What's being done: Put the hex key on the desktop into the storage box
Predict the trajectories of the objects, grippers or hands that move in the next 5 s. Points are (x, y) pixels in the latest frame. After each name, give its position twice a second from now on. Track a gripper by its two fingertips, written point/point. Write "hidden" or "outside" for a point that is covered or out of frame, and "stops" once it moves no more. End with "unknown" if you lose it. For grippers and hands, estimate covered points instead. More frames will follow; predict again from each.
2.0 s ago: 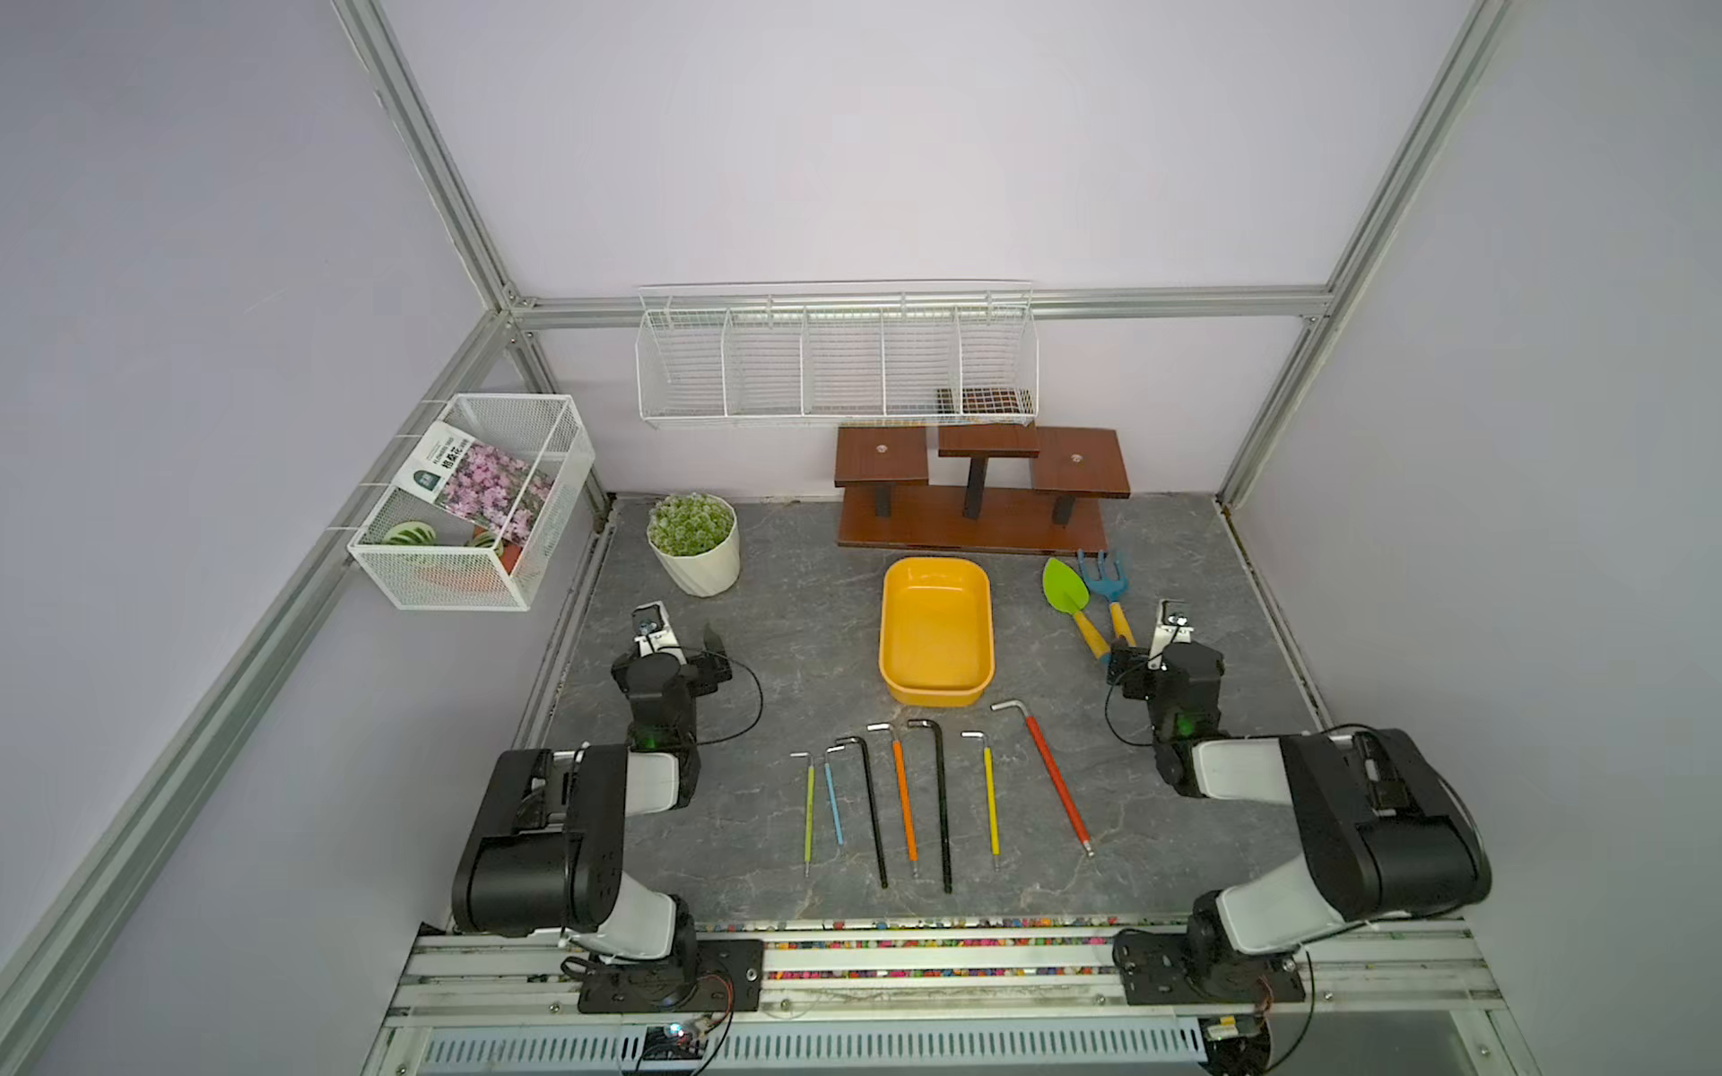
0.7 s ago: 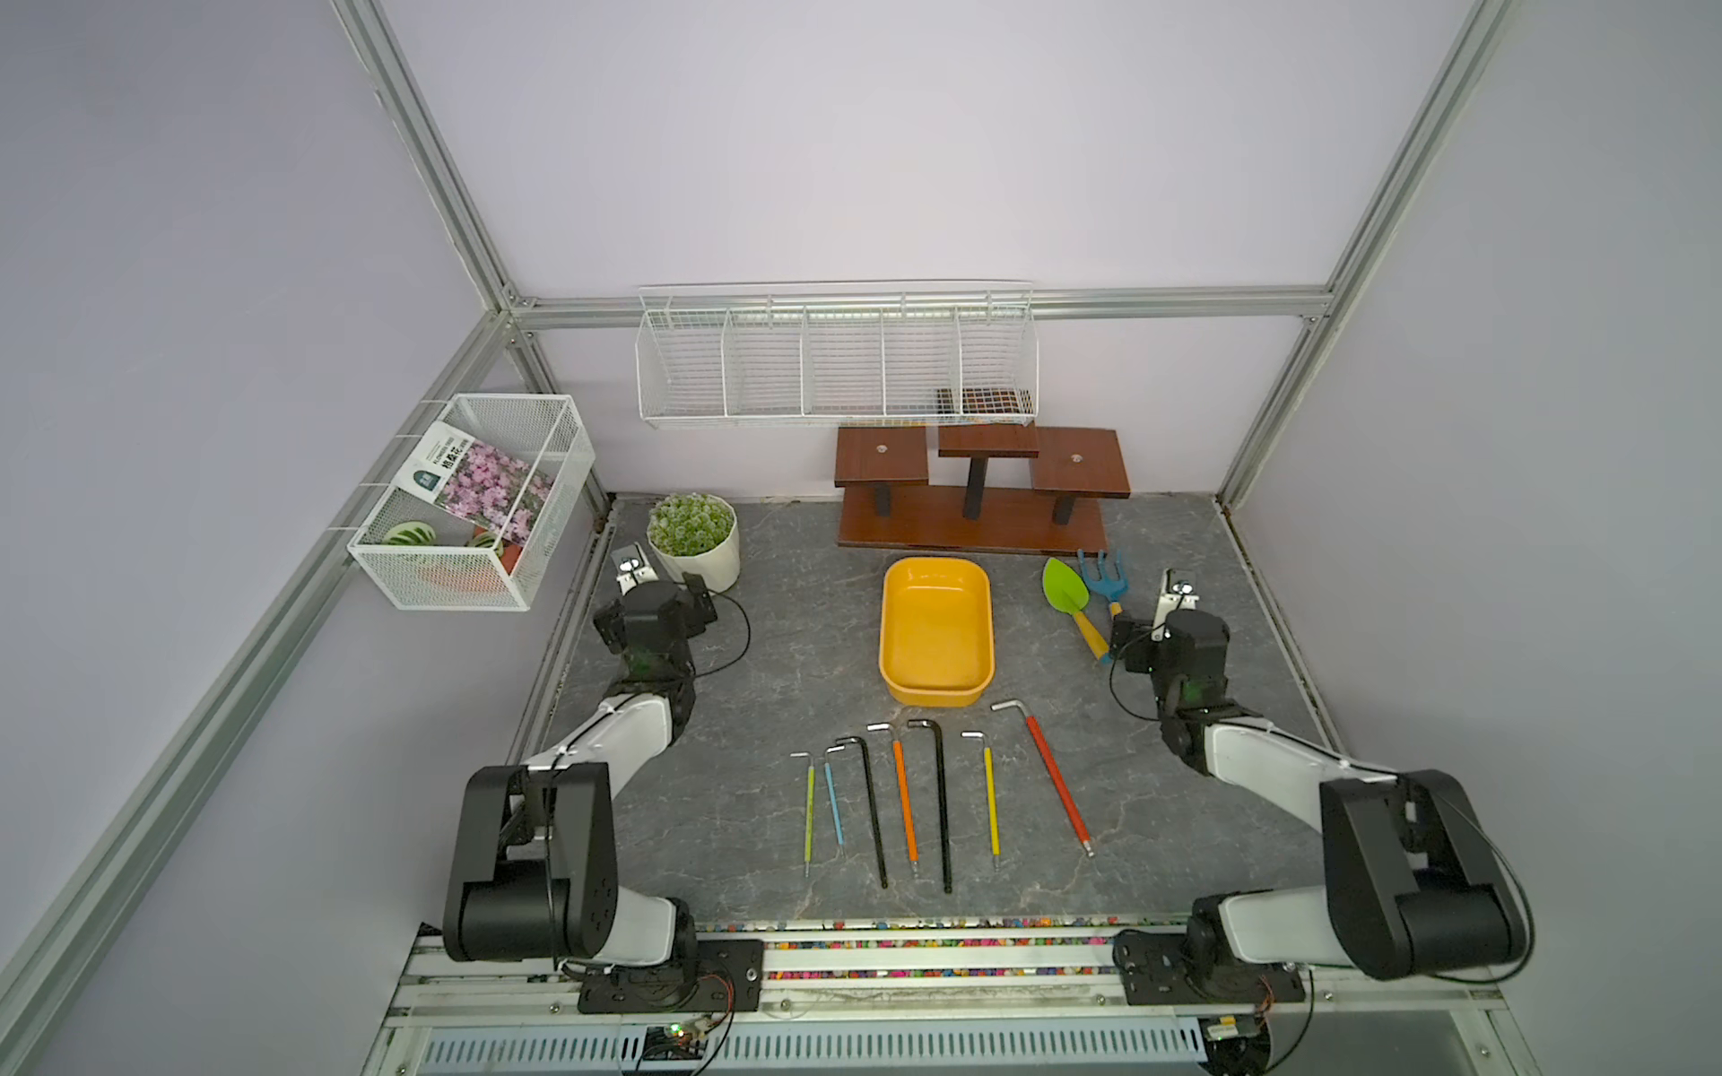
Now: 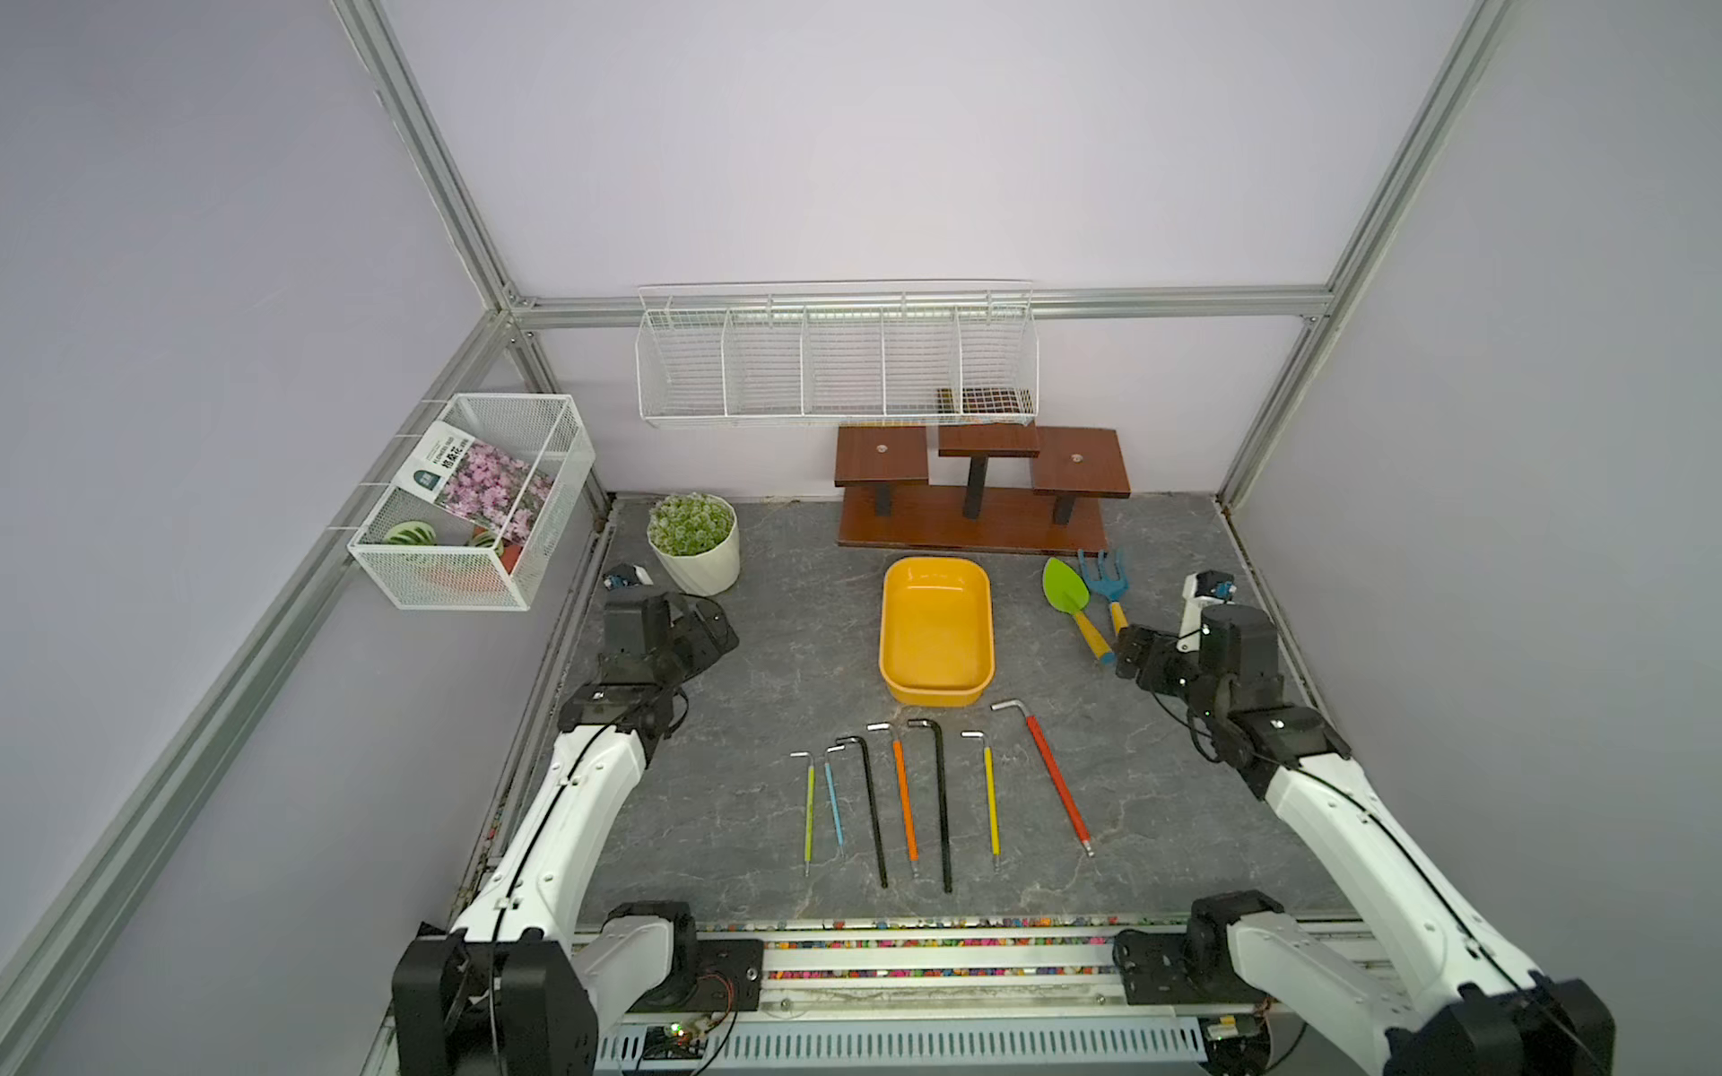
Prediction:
red hex key: (1052, 772) (1052, 772) (1052, 772) (1052, 772) (1052, 772) (1052, 772) (1051, 770) (1059, 757) (1040, 688) (971, 620) (952, 611)
robot's left gripper: (659, 646)/(721, 611) (708, 687)/(765, 651) (734, 712)/(796, 684) (732, 714)/(794, 687) (733, 714)/(795, 688) (734, 714)/(796, 688) (734, 714)/(797, 688) (736, 714)/(798, 688) (765, 632)/(821, 608) (769, 621)/(826, 601) (763, 634)/(822, 615)
robot's right gripper: (1120, 633)/(1184, 647) (1055, 693)/(1113, 696) (1019, 734)/(1071, 729) (1020, 750)/(1068, 747) (1027, 761)/(1065, 758) (1032, 763)/(1063, 762) (1039, 764)/(1050, 763) (1052, 749)/(1062, 749) (1037, 681)/(1046, 680) (964, 613)/(973, 611) (947, 588)/(956, 588)

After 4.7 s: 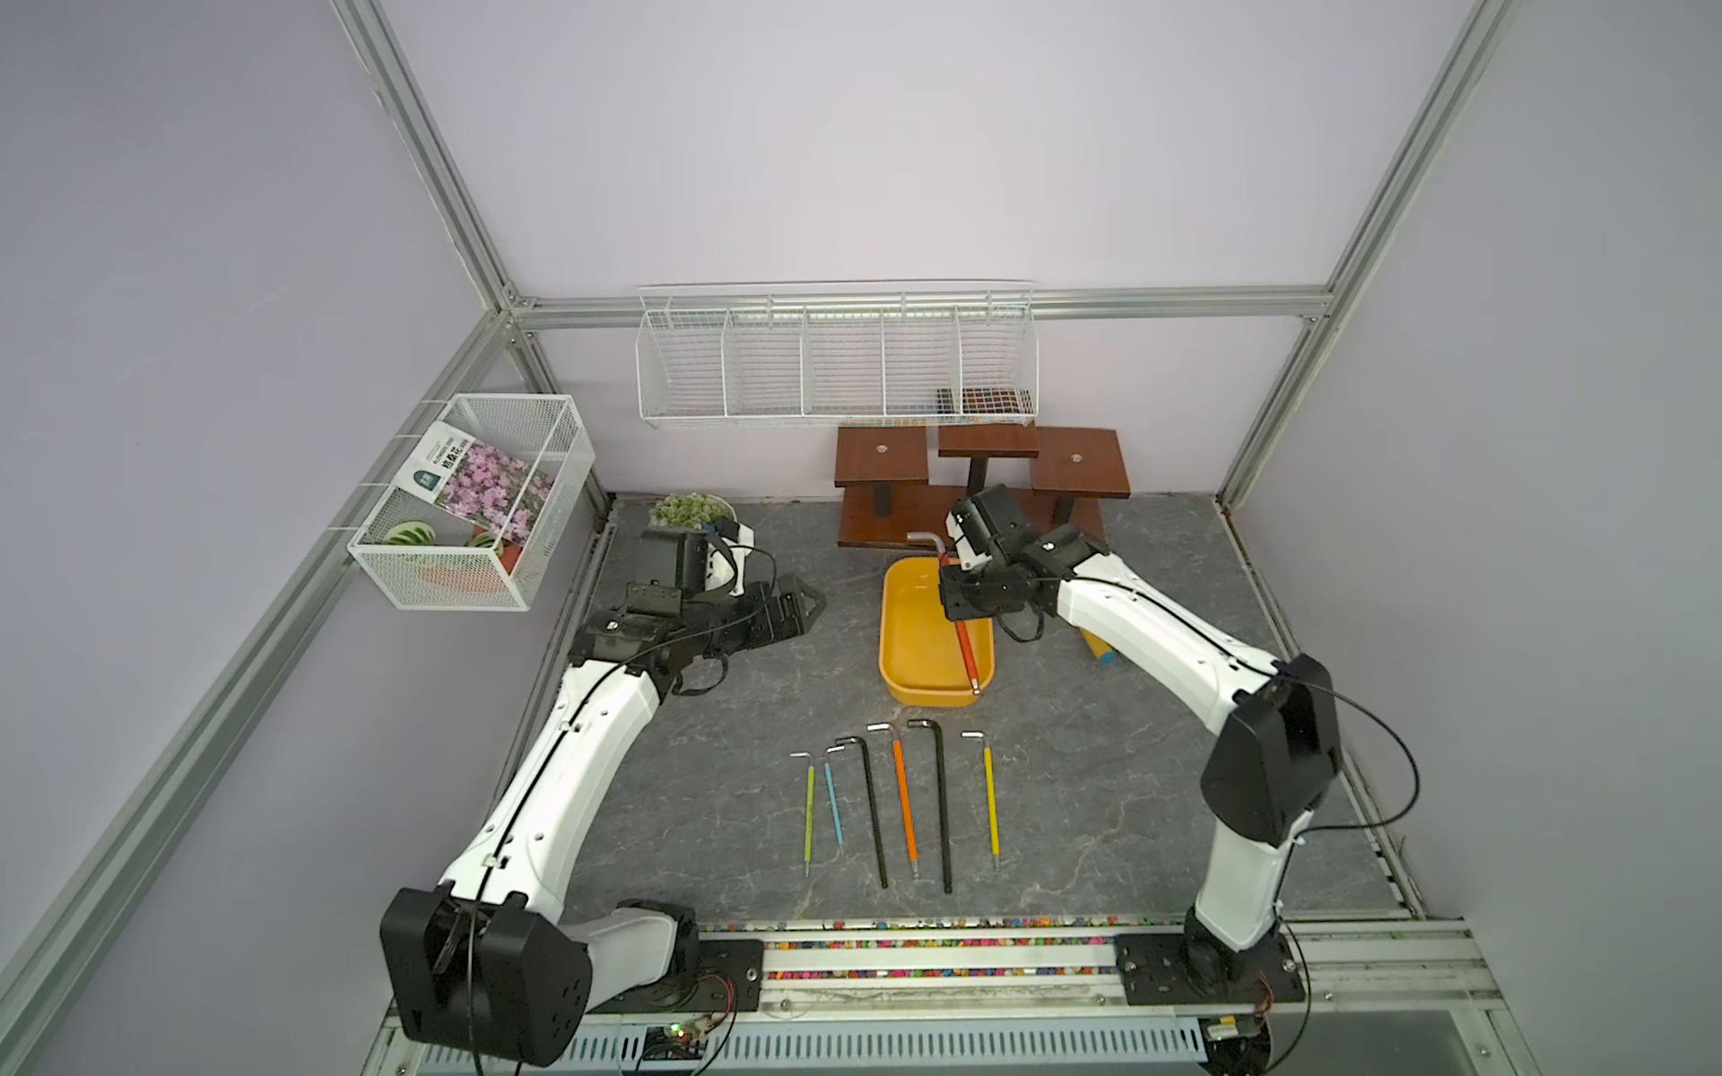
robot's left gripper: (767, 621)/(824, 602) (764, 637)/(822, 618) (761, 638)/(820, 618) (759, 637)/(817, 617) (765, 652)/(823, 633) (779, 688)/(838, 667) (762, 698)/(825, 678) (747, 712)/(811, 691) stops
robot's right gripper: (948, 599)/(957, 598) (948, 593)/(956, 593) (940, 616)/(948, 616) (924, 613)/(956, 614) (935, 614)/(969, 611) (980, 697)/(1014, 693) (979, 734)/(1015, 730) (971, 749)/(1007, 746) (965, 752)/(1001, 750) (969, 776)/(1002, 773) (972, 779)/(994, 777)

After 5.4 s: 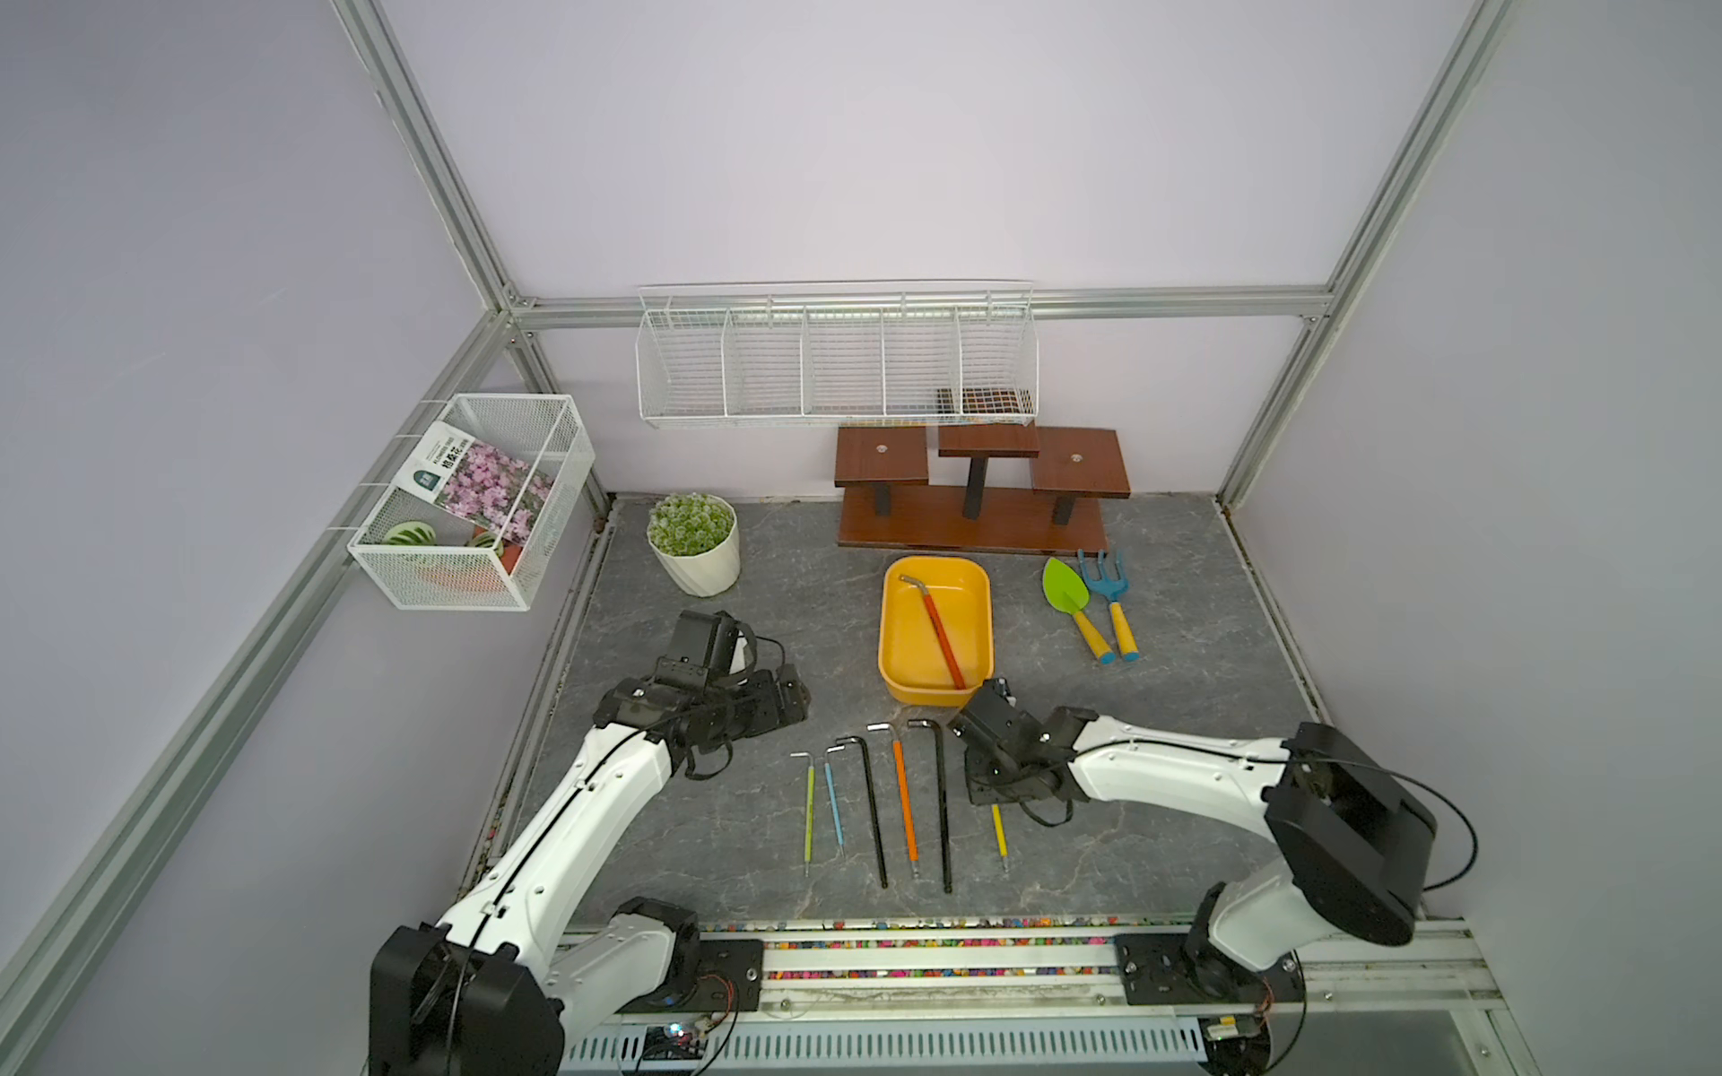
yellow hex key: (990, 794) (998, 785) (991, 747) (981, 695) (955, 650) (932, 630) (928, 640) stops
robot's right gripper: (985, 779)/(992, 779) (992, 761)/(997, 761) (983, 719)/(988, 719) (979, 675)/(984, 675) (951, 627)/(955, 627) (927, 610)/(931, 610) (927, 621)/(932, 620) (925, 622)/(934, 622) (925, 615)/(951, 614) (945, 660)/(980, 654) (936, 727)/(974, 720)

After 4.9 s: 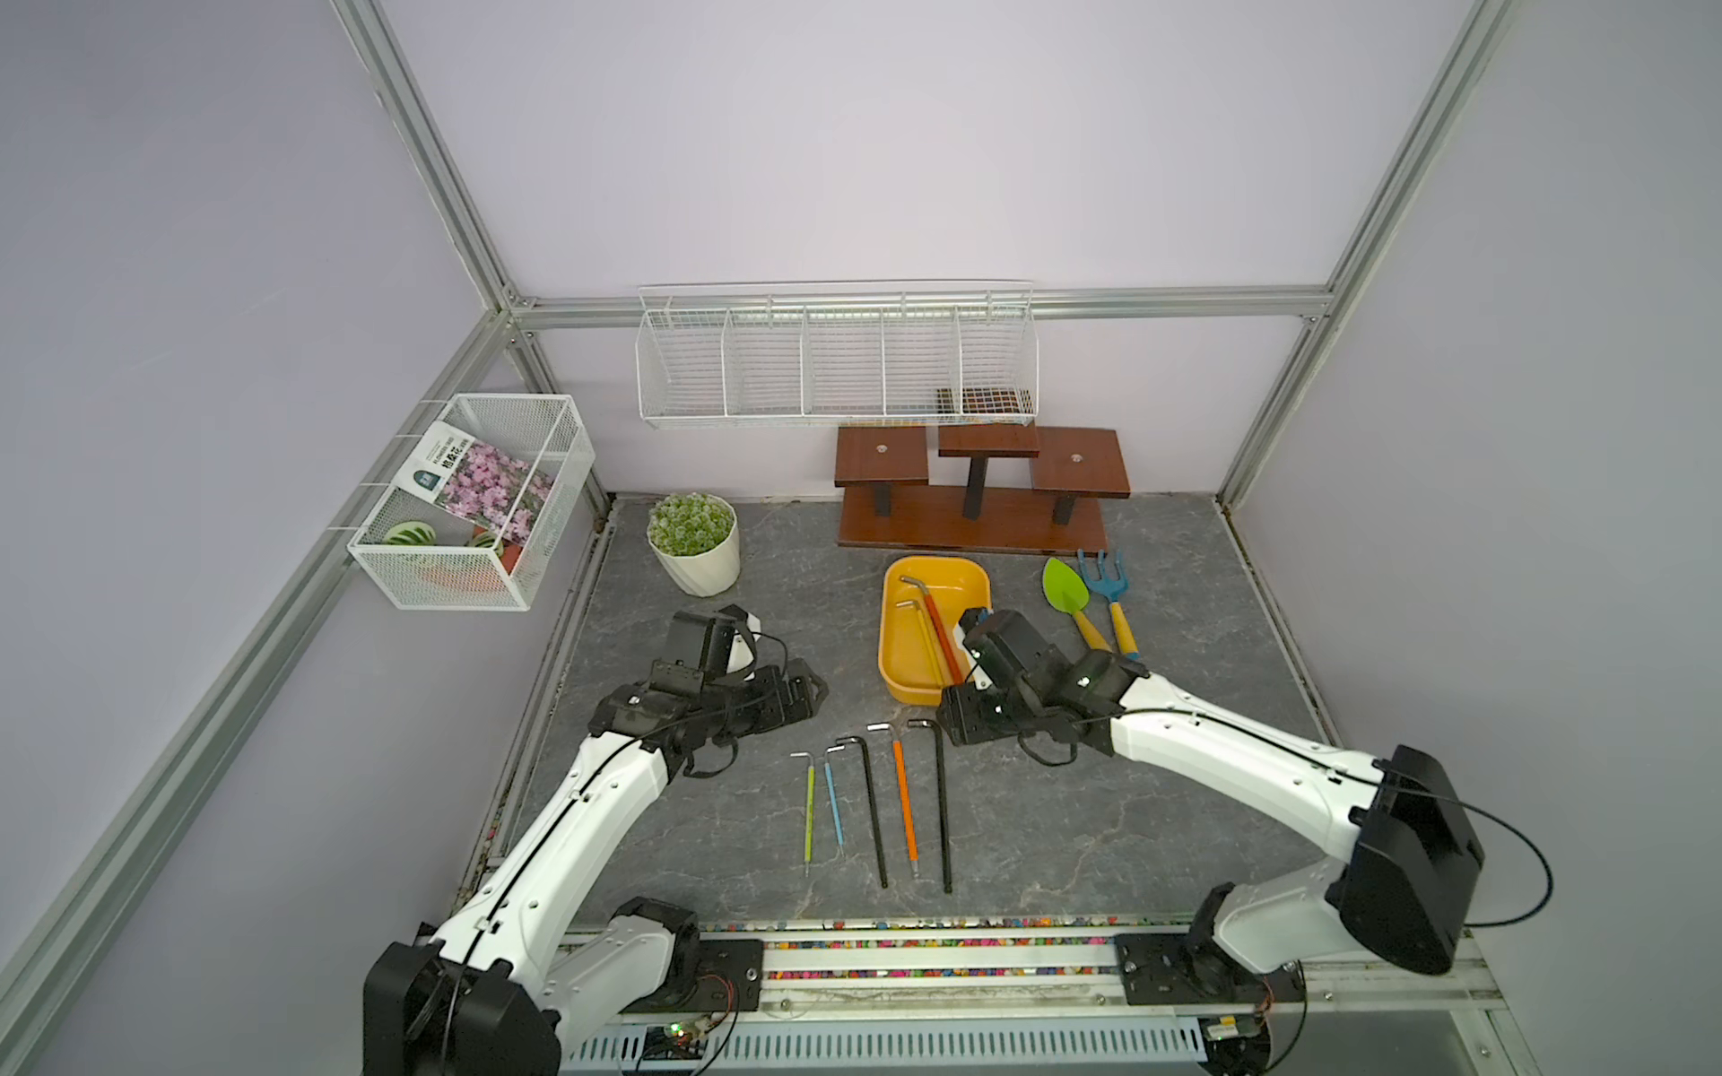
large black hex key: (939, 796) (939, 796) (939, 796) (939, 796) (950, 794) (962, 777) (970, 735) (972, 688) (961, 648) (952, 624) (952, 624)
robot's left gripper: (765, 711)/(826, 690) (766, 713)/(826, 692) (766, 713)/(826, 692) (766, 713)/(826, 691) (765, 713)/(826, 691) (766, 709)/(826, 686) (779, 669)/(837, 645) stops
robot's right gripper: (939, 717)/(977, 709) (928, 751)/(966, 745) (918, 773)/(955, 766) (926, 790)/(957, 785) (946, 788)/(953, 787) (958, 767)/(965, 766) (968, 718)/(975, 717) (973, 685)/(980, 685) (955, 634)/(961, 634) (948, 614)/(954, 614) (951, 617)/(957, 617)

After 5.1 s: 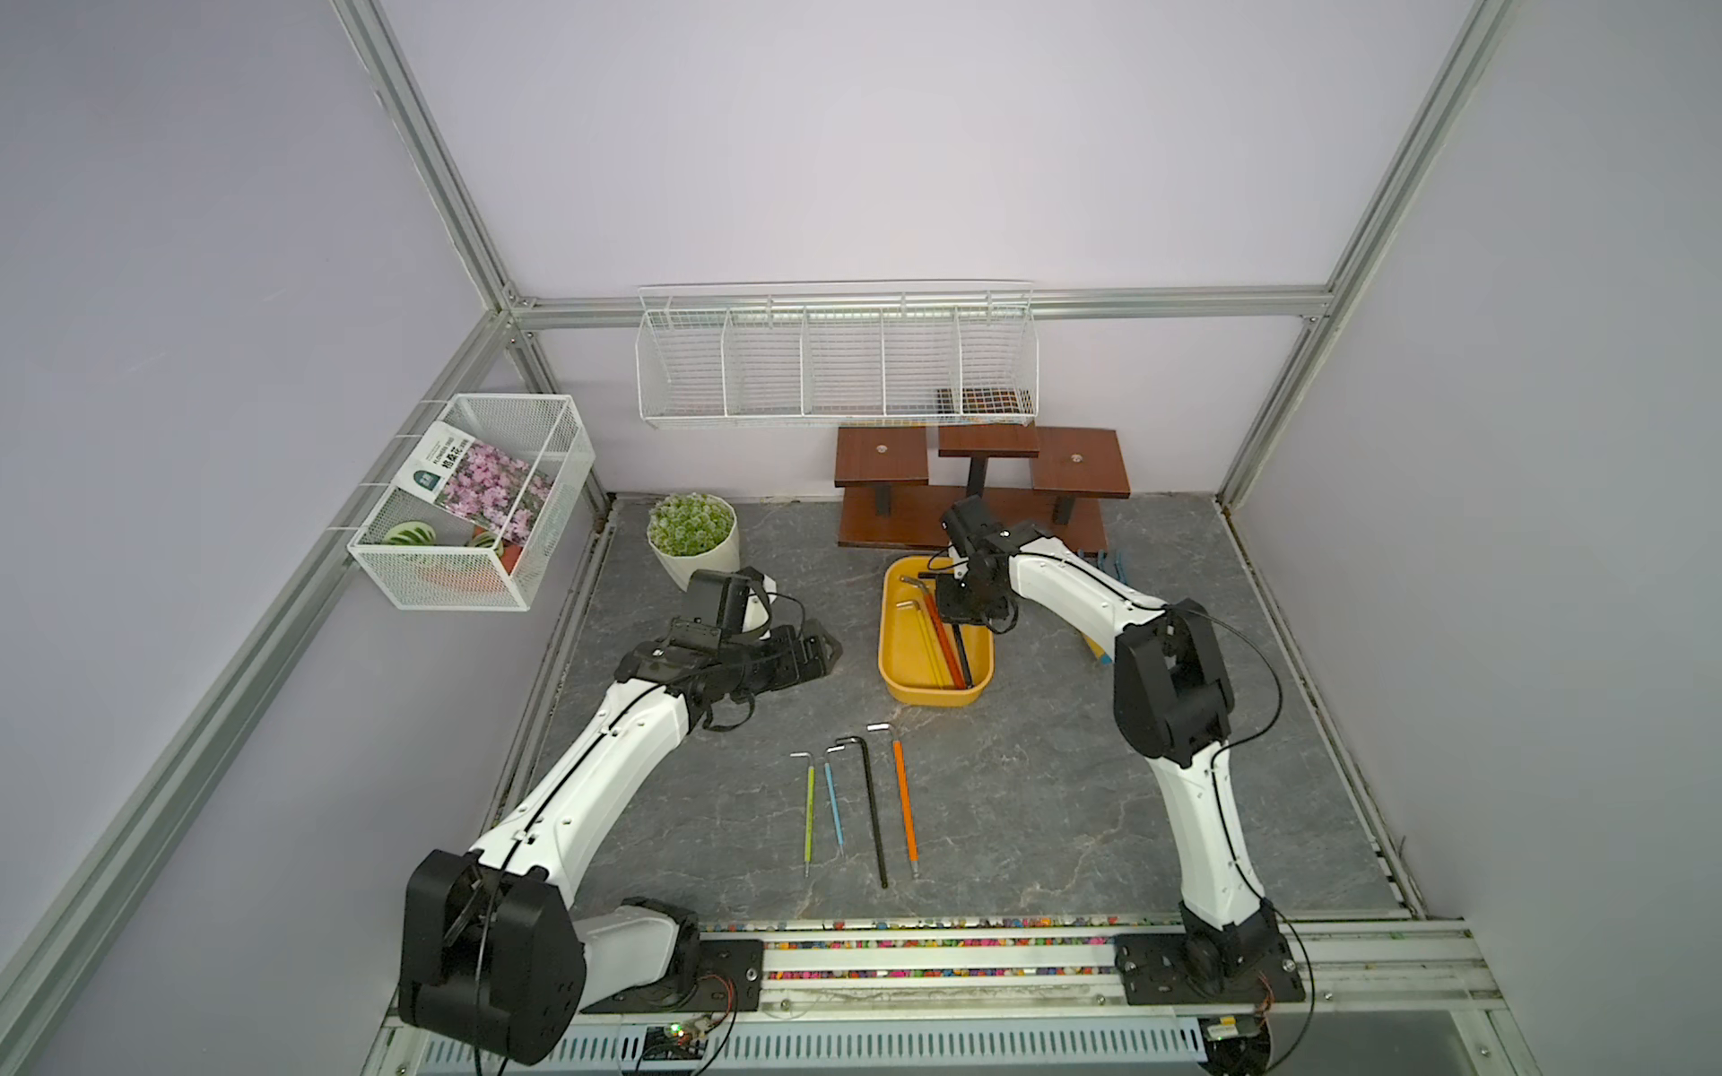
robot's left gripper: (782, 670)/(840, 650) (782, 672)/(840, 651) (767, 686)/(827, 665) (750, 711)/(812, 688) (750, 718)/(812, 693) stops
robot's right gripper: (950, 617)/(956, 617) (934, 619)/(960, 619) (934, 618)/(964, 616) (922, 714)/(953, 707) (913, 753)/(944, 746) (896, 768)/(926, 759) (864, 772)/(893, 763) (856, 783)/(885, 773) (882, 782)/(912, 773) (887, 790)/(914, 781) (899, 783)/(906, 782)

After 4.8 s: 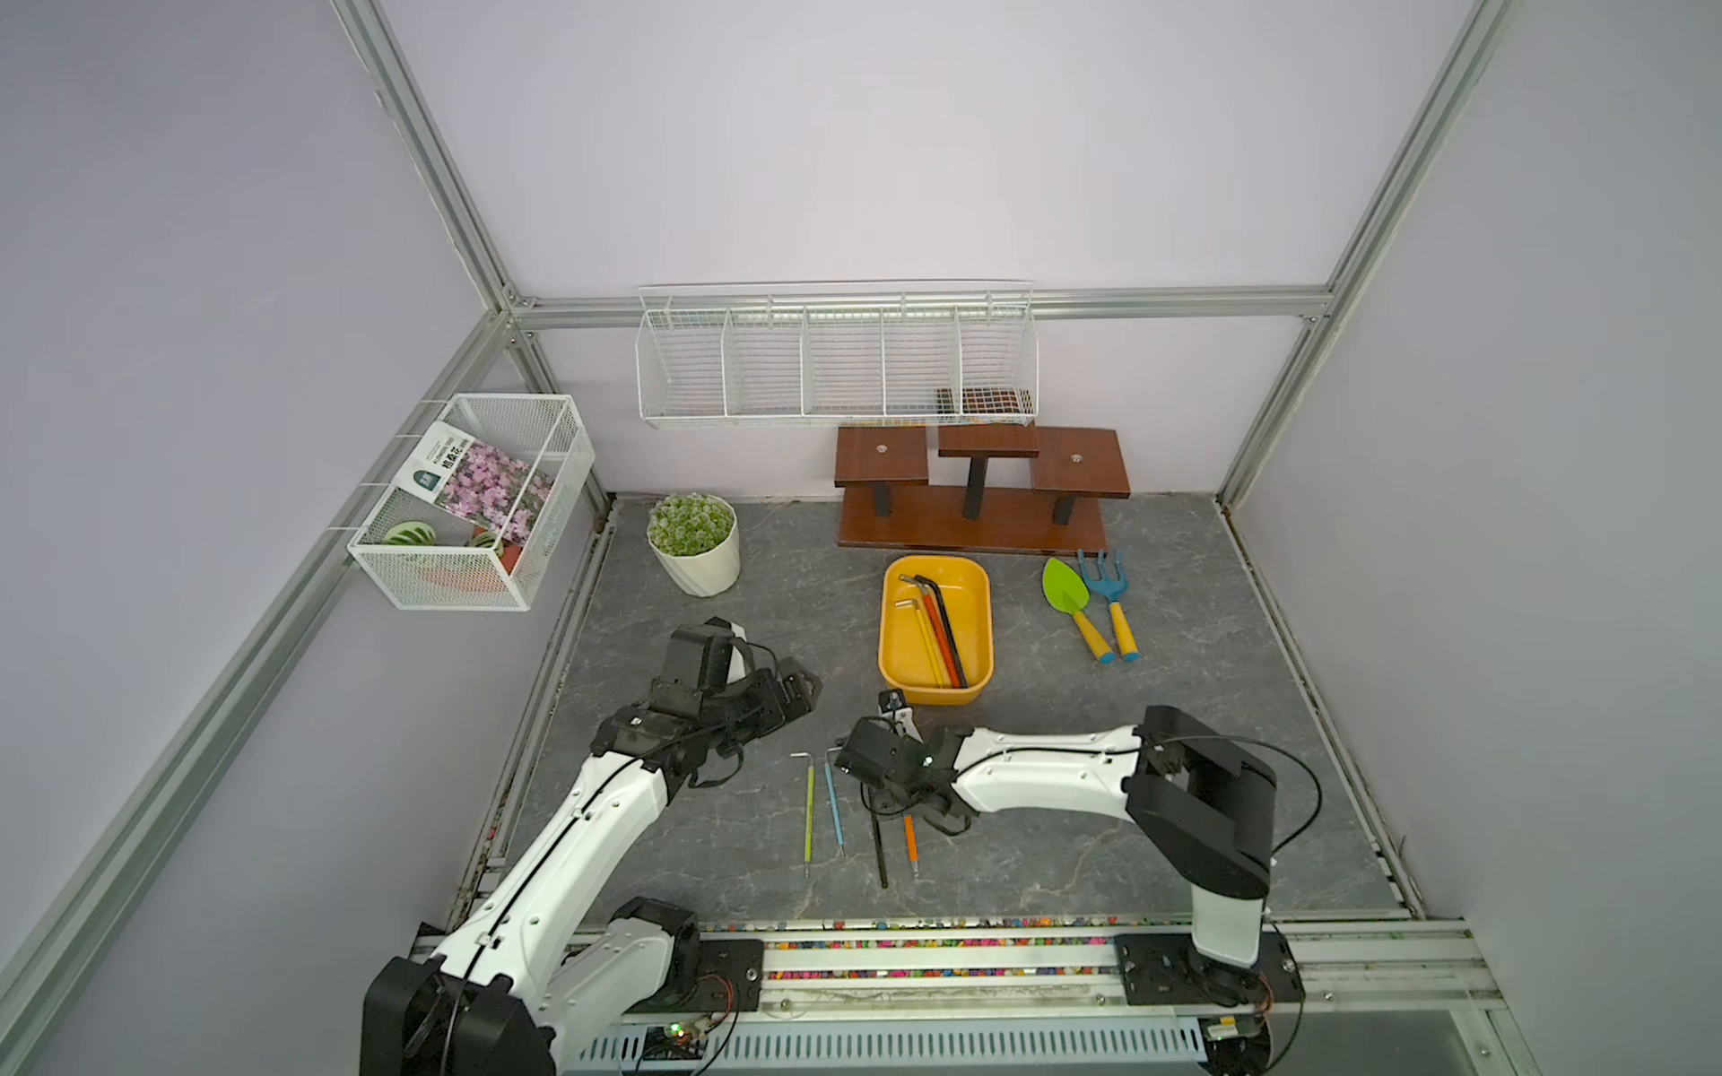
orange hex key: (901, 791) (915, 794) (934, 772) (961, 753) (985, 710) (968, 675) (951, 641) stops
robot's left gripper: (764, 717)/(819, 684) (767, 707)/(823, 673) (797, 673)/(856, 645) (827, 673)/(887, 649) (844, 630)/(905, 613) (814, 578)/(883, 573) (786, 589)/(853, 580) (784, 592)/(851, 583) (787, 601)/(852, 590) (793, 605)/(856, 594) (800, 608)/(862, 597)
robot's right gripper: (893, 785)/(907, 781) (908, 782)/(915, 780) (923, 758)/(930, 756) (954, 740)/(962, 738) (978, 699)/(985, 698) (982, 642)/(989, 642) (951, 604)/(957, 605) (946, 614)/(952, 614) (957, 605)/(963, 606) stops

